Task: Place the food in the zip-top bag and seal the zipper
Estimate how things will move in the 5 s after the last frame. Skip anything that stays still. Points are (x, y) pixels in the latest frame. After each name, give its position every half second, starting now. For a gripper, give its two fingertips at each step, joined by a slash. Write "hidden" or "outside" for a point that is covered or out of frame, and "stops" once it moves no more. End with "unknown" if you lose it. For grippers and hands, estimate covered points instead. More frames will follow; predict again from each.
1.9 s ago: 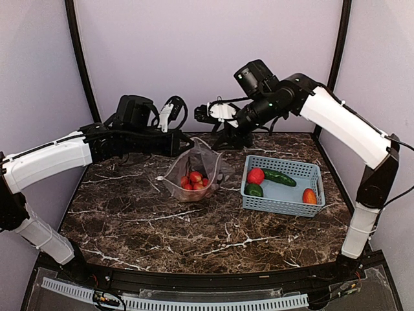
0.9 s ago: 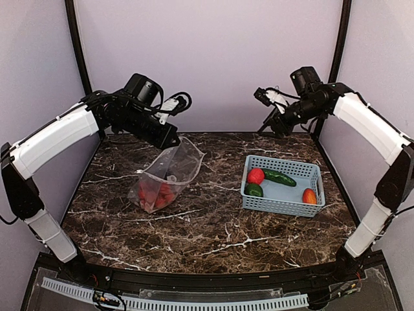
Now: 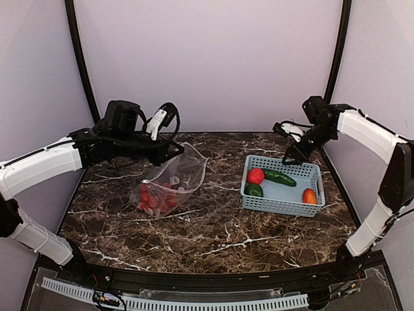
clear zip-top bag: (170, 181) (173, 177) (173, 177) (173, 176) (173, 176) (176, 178) (183, 180) (196, 179) (199, 179) (200, 178) (196, 156)
bunch of small red fruits: (157, 198) (162, 199) (162, 200) (162, 200) (162, 200) (163, 199) (167, 198) (176, 197) (182, 196) (183, 195) (190, 183)
green cucumber: (278, 177) (278, 177) (278, 177) (278, 177) (278, 176) (280, 165) (271, 159) (247, 159) (234, 172) (221, 178) (209, 166)
dark purple eggplant: (175, 183) (172, 180) (171, 179) (170, 178) (170, 178) (172, 179) (176, 179) (183, 178) (190, 178) (190, 177) (203, 166)
robot's left gripper: (183, 150)/(183, 150) (182, 144)/(182, 144) (180, 143)/(180, 143) (180, 143)/(180, 143) (180, 144)/(180, 144) (184, 147)/(184, 148) (199, 147)/(199, 148) (221, 147)/(221, 147) (226, 149)/(226, 149) (221, 148)/(222, 148) (191, 103)/(191, 103)
robot's right gripper: (283, 163)/(289, 156) (284, 172)/(290, 166) (288, 179)/(293, 174) (287, 186)/(290, 183) (294, 186)/(296, 183) (302, 173)/(304, 169) (296, 166)/(297, 159) (273, 156)/(272, 148) (262, 163)/(260, 155) (247, 157)/(242, 139) (274, 134)/(277, 117)

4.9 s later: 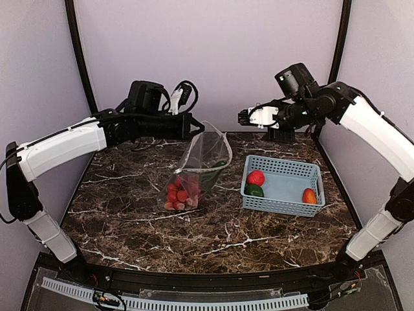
clear zip-top bag: (197, 167) (191, 139) (176, 174) (180, 183) (181, 184) (182, 181) stops
bunch of small red fruits: (182, 193) (198, 168) (157, 197) (162, 202) (163, 203) stops
green cucumber: (213, 173) (196, 157) (176, 189) (187, 196) (187, 200) (188, 198) stops
round red fruit: (256, 178) (256, 178) (256, 178) (256, 178) (256, 178) (256, 178) (256, 178) (256, 177) (259, 173) (242, 166) (223, 159)
dark purple eggplant: (191, 177) (221, 150) (177, 184) (175, 189) stops
robot's left gripper: (203, 128)/(204, 128) (170, 107)/(170, 107) (188, 137)/(188, 137) (192, 159)/(192, 159) (193, 149)/(193, 149) (195, 147)/(195, 147) (198, 145)/(198, 145) stops
robot's right gripper: (263, 139)/(263, 121) (281, 143)/(285, 130) (275, 152)/(280, 142) (265, 162)/(270, 156) (260, 172)/(266, 166) (256, 176)/(263, 171) (255, 179)/(262, 173) (255, 177)/(260, 173) (260, 173)/(264, 168) (263, 159)/(267, 154) (236, 157)/(237, 149)

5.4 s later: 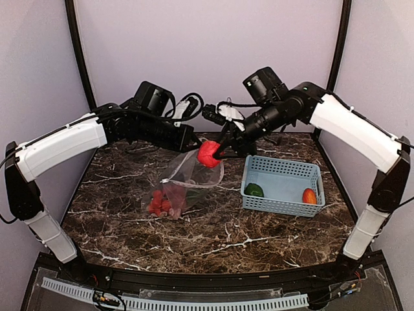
clear zip-top bag: (184, 180) (184, 180) (182, 174) (184, 172) (189, 173) stops
bunch of small red fruits: (166, 202) (167, 202) (167, 202) (173, 200) (180, 199) (184, 199) stops
green cucumber: (190, 196) (192, 195) (190, 192) (195, 190) (201, 191) (204, 191) (203, 190) stops
round red fruit: (209, 154) (207, 162) (178, 181) (183, 177) (192, 173) (196, 171) stops
dark purple eggplant: (174, 188) (175, 187) hidden hidden hidden (203, 181) (202, 180) stops
robot's left gripper: (201, 146)/(201, 146) (200, 144)/(200, 144) (190, 138)/(191, 138) (184, 140)/(184, 140) (190, 124)/(190, 125) (192, 153)/(192, 153) (186, 134)/(186, 134) (186, 134)/(186, 134) (186, 135)/(186, 135) stops
robot's right gripper: (215, 157)/(216, 147) (210, 161)/(212, 149) (217, 153)/(222, 135) (264, 144)/(276, 127) (280, 157)/(293, 141) (293, 160)/(305, 146) (280, 172)/(288, 164) (274, 174)/(281, 168) (294, 186)/(302, 176) (300, 201)/(311, 190) (301, 204)/(311, 194)

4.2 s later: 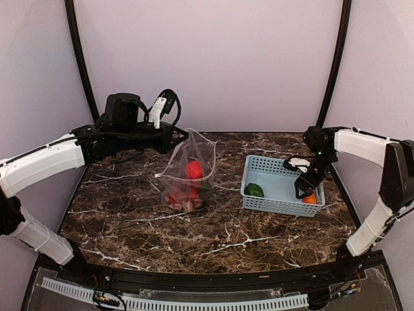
orange-red mango: (309, 197) (310, 199) (303, 198) (297, 196) (297, 196) (290, 194) (282, 193) (276, 191) (270, 190) stops
robot's right gripper: (298, 197)/(308, 186) (303, 204)/(313, 194) (292, 198)/(301, 191) (292, 189)/(302, 180) (296, 194)/(304, 184) (303, 198)/(308, 185) (289, 202)/(293, 190) (278, 188)/(285, 178) (267, 187)/(276, 182) (265, 188)/(273, 185) (267, 182)/(272, 180)

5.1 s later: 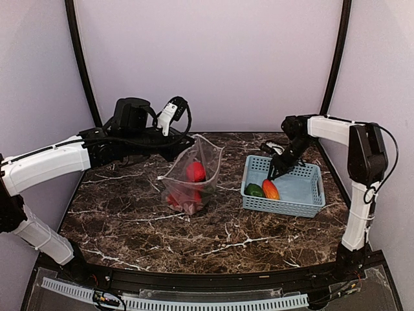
clear zip-top bag: (192, 174) (193, 176) (194, 177) (197, 178) (201, 176) (206, 173) (207, 173) (207, 173) (206, 173) (203, 174) (203, 171)
bunch of small red fruits: (184, 199) (184, 199) (185, 200) (186, 200) (188, 198) (192, 198) stops
green cucumber: (203, 193) (204, 194) (205, 194) (207, 195) (211, 193) (216, 190) (217, 189) (217, 189) (216, 189) (216, 190) (216, 186)
orange-red mango: (270, 190) (270, 191) (271, 192) (274, 178) (262, 150) (242, 133) (230, 130) (217, 163) (213, 176) (213, 177) (207, 177)
robot's left gripper: (194, 142)/(194, 142) (195, 145)/(195, 145) (197, 147)/(197, 147) (200, 150)/(201, 151) (213, 144)/(214, 144) (217, 134)/(217, 134) (216, 135)/(217, 135) (215, 132)/(215, 132) (215, 134)/(215, 134) (214, 137)/(214, 136) (213, 137)/(213, 137)
robot's right gripper: (269, 179)/(274, 177) (267, 182)/(275, 179) (264, 187)/(270, 185) (268, 178)/(272, 176) (263, 137)/(265, 134) (239, 126)/(239, 121) (230, 115)/(232, 111) (221, 137)/(224, 130) (228, 144)/(227, 130) (222, 178)/(219, 162) (223, 172)/(223, 172)

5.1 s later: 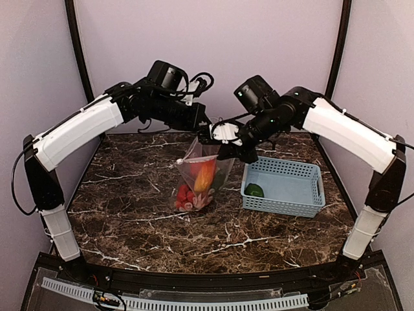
clear zip-top bag: (203, 170) (201, 175) (198, 176) (197, 178) (196, 178) (196, 178) stops
bunch of small red fruits: (191, 197) (194, 208) (189, 209) (185, 209) stops
green cucumber: (216, 184) (218, 186) (215, 192) (212, 198) (212, 198) stops
round red fruit: (198, 170) (200, 178) (193, 179) (188, 179) (188, 179) (188, 180) (188, 181) stops
orange-red mango: (204, 177) (201, 182) (201, 186) (201, 190) stops
dark green avocado: (254, 191) (254, 191) (254, 191) (254, 191) (254, 191) (254, 191) (254, 191) (255, 192) (257, 190) (262, 175) (256, 146)
robot's left gripper: (210, 125)/(210, 125) (192, 125)/(192, 125) (194, 135)/(194, 135) (195, 137)/(196, 137) (195, 138)/(195, 138) (194, 138)/(195, 138) (195, 139)/(195, 139) (195, 141)/(195, 141) stops
robot's right gripper: (218, 159)/(218, 158) (210, 150)/(210, 150) (216, 167)/(214, 153) (260, 146)/(260, 132) (265, 154)/(267, 145) (258, 173)/(262, 166) (256, 182)/(261, 176) (251, 193)/(256, 187) (252, 196)/(257, 190) (260, 174)/(264, 167) (248, 146)/(250, 135)

